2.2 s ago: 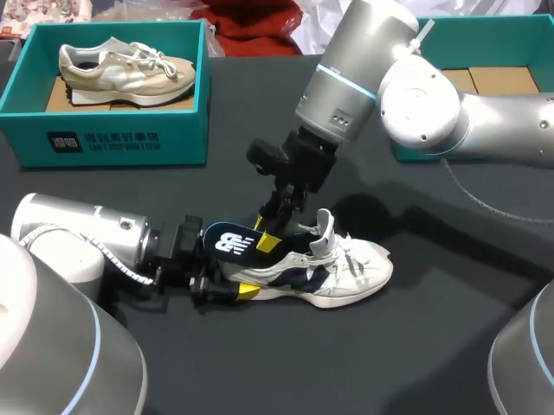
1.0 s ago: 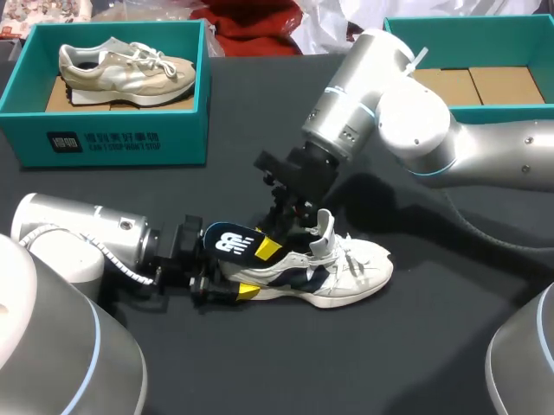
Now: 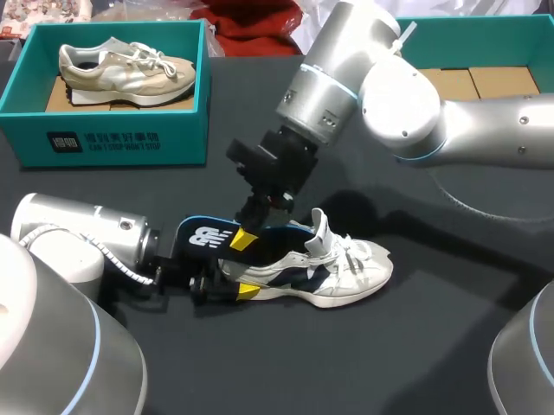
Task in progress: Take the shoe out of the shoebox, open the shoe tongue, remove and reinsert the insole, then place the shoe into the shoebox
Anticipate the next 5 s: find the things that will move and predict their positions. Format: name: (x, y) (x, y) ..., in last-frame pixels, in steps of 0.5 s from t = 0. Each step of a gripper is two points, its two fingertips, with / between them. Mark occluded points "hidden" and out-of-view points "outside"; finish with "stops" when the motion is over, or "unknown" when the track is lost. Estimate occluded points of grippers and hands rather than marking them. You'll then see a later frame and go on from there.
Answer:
black and blue insole: (254, 245) (247, 224) (249, 202) (260, 185) (284, 181) (301, 181) (319, 187) (342, 192) (363, 205) (384, 219) (380, 229)
robot's right gripper: (234, 251)/(233, 249) (215, 220)/(213, 218) (220, 207)/(219, 205) (242, 182)/(241, 180) (259, 170)/(258, 168) (293, 186)/(292, 184) (299, 172)/(298, 170) (327, 175)/(326, 173) (348, 181)/(347, 180) (377, 198)/(376, 196) (367, 209)/(366, 207)

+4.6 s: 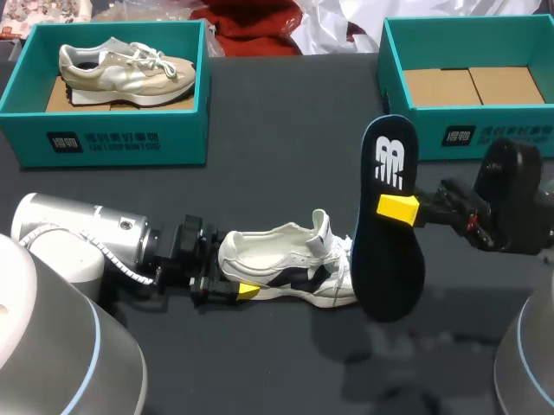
black and blue insole: (388, 221) (378, 231) (377, 234) stops
robot's left gripper: (261, 253)/(258, 290) (261, 253)/(258, 290) (260, 253)/(257, 291) (250, 248)/(248, 287) (242, 249)/(236, 288) (230, 248)/(222, 288) (223, 246)/(213, 288) (224, 234)/(215, 275) (227, 231)/(220, 275) (233, 228)/(225, 269) (242, 217)/(233, 259)
robot's right gripper: (378, 203)/(377, 201) (366, 212)/(365, 210) stops

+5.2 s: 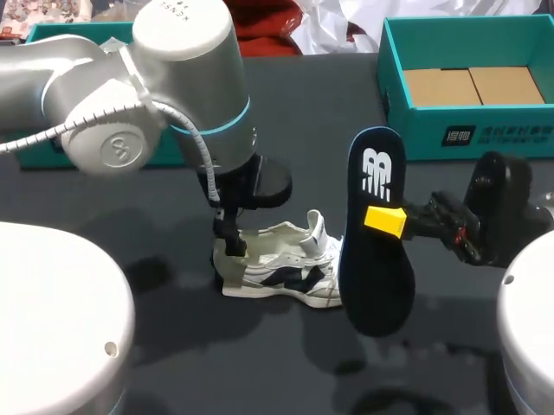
white sneaker with navy logo: (299, 266) (299, 266) (299, 266) (299, 266) (299, 267) (297, 267) (287, 269) (277, 265) (260, 263) (257, 264) (266, 264)
robot's left gripper: (250, 213)/(242, 255) (261, 206)/(254, 247) (275, 211)/(271, 252) (279, 227)/(277, 252) (280, 241)/(279, 253) (281, 245)/(280, 247) (278, 233)/(277, 234) (279, 232)/(277, 233) (271, 228)/(269, 229) (269, 234)/(266, 234) (279, 237)/(277, 237)

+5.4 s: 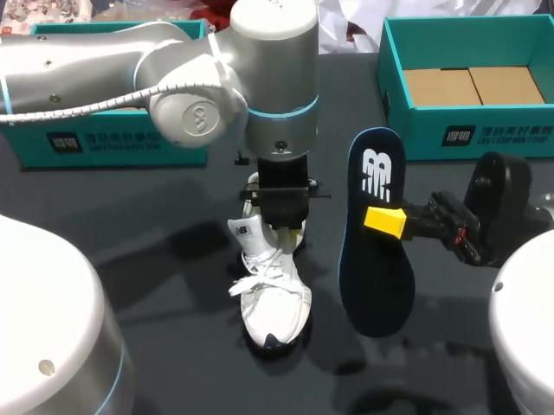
white sneaker with navy logo: (274, 264) (281, 266) (283, 268) stops
black and blue insole: (377, 235) (377, 235) (377, 235) (377, 235) (377, 235) (377, 235) (377, 235) (377, 235) (380, 227) (383, 197) (377, 177)
robot's left gripper: (288, 238)/(286, 238) (295, 242)/(293, 242) (301, 248)/(299, 248) (304, 253)/(297, 253) (330, 228)/(287, 231) (317, 171)/(268, 188) (306, 151)/(264, 177) (300, 131)/(271, 168) (297, 98)/(282, 140) (297, 77)/(286, 123) (298, 76)/(287, 122)
robot's right gripper: (365, 217)/(364, 214) (365, 217)/(364, 214) (365, 217)/(364, 214) (365, 216)/(364, 214) (365, 216)/(364, 214) (365, 216)/(364, 214) (365, 216)/(364, 214) (366, 216)/(365, 214) (366, 215)/(365, 213) (372, 165)/(371, 164) (365, 153)/(364, 152)

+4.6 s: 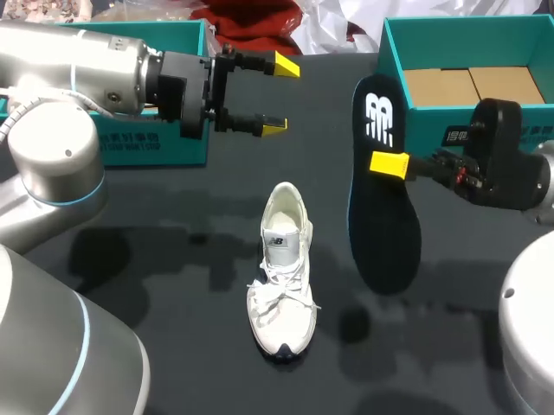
black and blue insole: (383, 188) (376, 174) (362, 150) (357, 139) (353, 135) (348, 133) (343, 130) (338, 126) (336, 124) (338, 123) (331, 125)
robot's left gripper: (298, 77)/(287, 123) (298, 76)/(287, 122) (298, 79)/(288, 125) (282, 88)/(275, 133) (292, 93)/(283, 137) (302, 89)/(293, 135) (324, 89)/(313, 134) (328, 101)/(323, 122) (332, 106)/(329, 118) (335, 113)/(334, 115) (334, 115)/(333, 117)
robot's right gripper: (370, 161)/(369, 160) (362, 144)/(361, 143) (347, 118)/(346, 118) (342, 103)/(342, 105) (339, 97)/(338, 99) (328, 92)/(328, 94) (320, 91)/(320, 94) (317, 92)/(317, 95) (317, 92)/(317, 95) (318, 92)/(317, 95) (321, 87)/(319, 102)

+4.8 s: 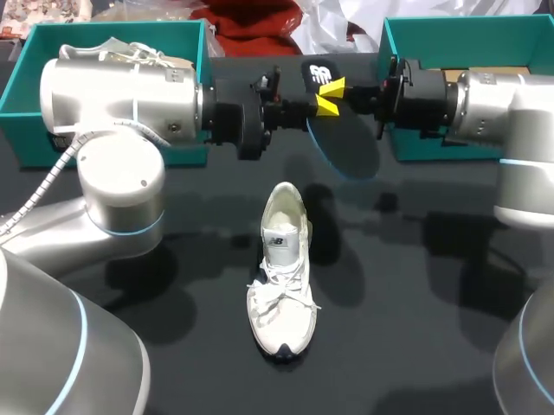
black and blue insole: (339, 123) (319, 128) (298, 133) (279, 129) (277, 102) (280, 91) (273, 73) (269, 74) (269, 96) (269, 118) (277, 128)
robot's left gripper: (337, 115)/(336, 117) (322, 116)/(321, 119) (293, 121)/(292, 124) (276, 126)/(276, 130) (276, 107)/(276, 111) (276, 101)/(276, 104) (274, 89)/(274, 91) (273, 87)/(274, 88) (276, 103)/(276, 102) (272, 113)/(272, 110) (279, 122)/(279, 119)
robot's right gripper: (319, 92)/(318, 96) (331, 83)/(326, 118) (353, 86)/(345, 128) (356, 87)/(347, 130) stops

